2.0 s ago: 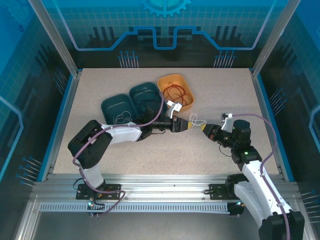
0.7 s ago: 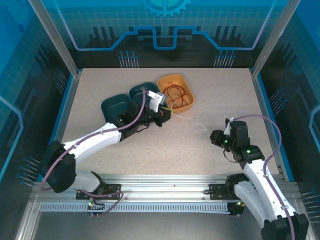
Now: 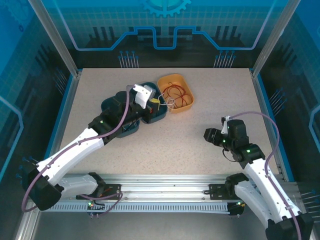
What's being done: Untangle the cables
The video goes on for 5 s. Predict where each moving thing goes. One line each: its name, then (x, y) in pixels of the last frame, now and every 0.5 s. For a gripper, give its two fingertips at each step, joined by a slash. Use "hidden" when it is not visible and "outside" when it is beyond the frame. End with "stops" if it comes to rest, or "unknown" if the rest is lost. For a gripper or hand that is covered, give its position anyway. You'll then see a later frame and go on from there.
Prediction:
white cable: (166, 101) (145, 97) (122, 101) (121, 102) stops
robot's left gripper: (159, 102)/(159, 102) (134, 93)/(134, 93) (112, 96)/(112, 96) (113, 101)/(113, 101) (112, 105)/(119, 102) (99, 104)/(114, 98) (106, 103)/(116, 98) (115, 108)/(122, 105) (118, 107)/(124, 105) (118, 110)/(123, 108) (119, 107)/(119, 107)
robot's right gripper: (206, 132)/(214, 135) (202, 130)/(217, 134) (202, 130)/(218, 135) (202, 130)/(218, 135) (202, 131)/(217, 135) (205, 129)/(221, 133) stops

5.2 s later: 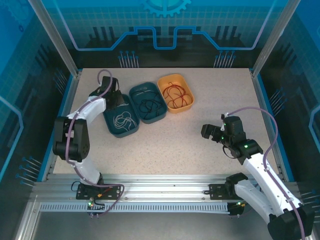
white cable: (119, 104) hidden hidden (114, 105) (122, 116) (126, 117) stops
robot's left gripper: (117, 101)/(117, 101) (115, 88)/(116, 88) (109, 72)/(109, 72) (106, 96)/(106, 96) (107, 108)/(118, 105) (97, 111)/(115, 106) (100, 115)/(117, 114) (102, 115)/(118, 114) (103, 111)/(119, 111) stops
robot's right gripper: (205, 128)/(222, 132) (206, 128)/(222, 132) (206, 129)/(223, 132) (205, 129)/(222, 133) (206, 129)/(222, 133) (210, 125)/(228, 127) (213, 122)/(232, 121) (214, 120)/(233, 119) (210, 117)/(228, 115) (205, 113)/(221, 109) (206, 112)/(222, 109)

